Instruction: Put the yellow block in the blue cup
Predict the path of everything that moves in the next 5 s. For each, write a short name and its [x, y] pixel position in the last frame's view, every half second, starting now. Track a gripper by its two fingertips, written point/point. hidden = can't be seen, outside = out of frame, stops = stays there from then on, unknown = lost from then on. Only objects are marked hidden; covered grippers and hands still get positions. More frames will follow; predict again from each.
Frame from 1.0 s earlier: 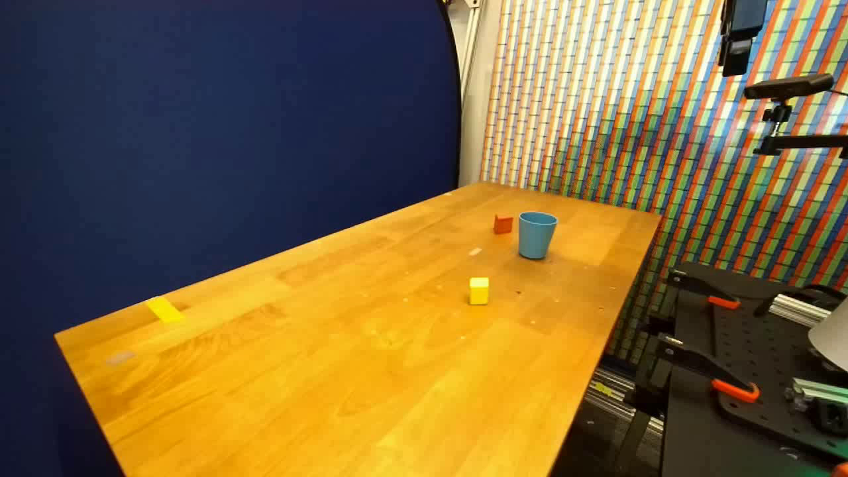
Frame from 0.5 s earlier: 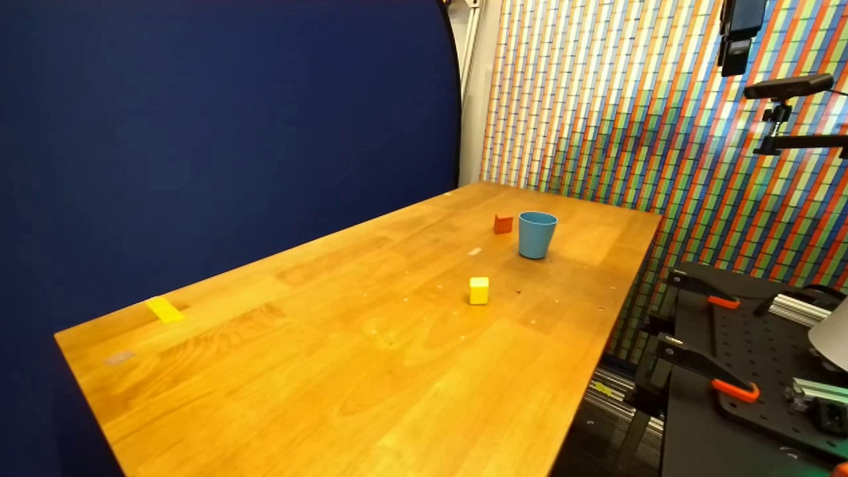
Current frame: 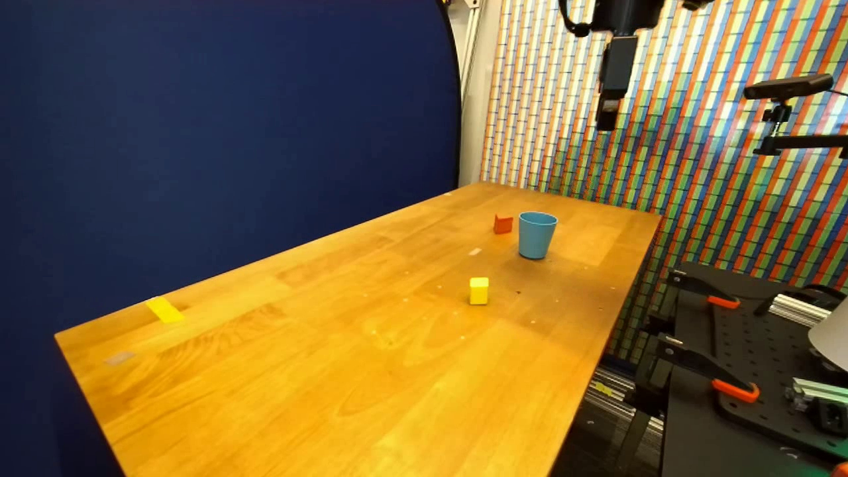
yellow block: [478, 290] [478, 290] [478, 290] [478, 290] [482, 286] [492, 275] [534, 211] [570, 172] [563, 176] [547, 186] [542, 192]
gripper: [603, 119]/[606, 129] [526, 186]/[534, 197] [494, 237]/[501, 255] [486, 265]/[494, 287] [478, 281]/[484, 304] [494, 278]/[494, 287] [540, 210]/[536, 217] [580, 169]/[572, 177] [568, 177]/[560, 185] [553, 185]/[545, 192] [547, 198]/[539, 206]

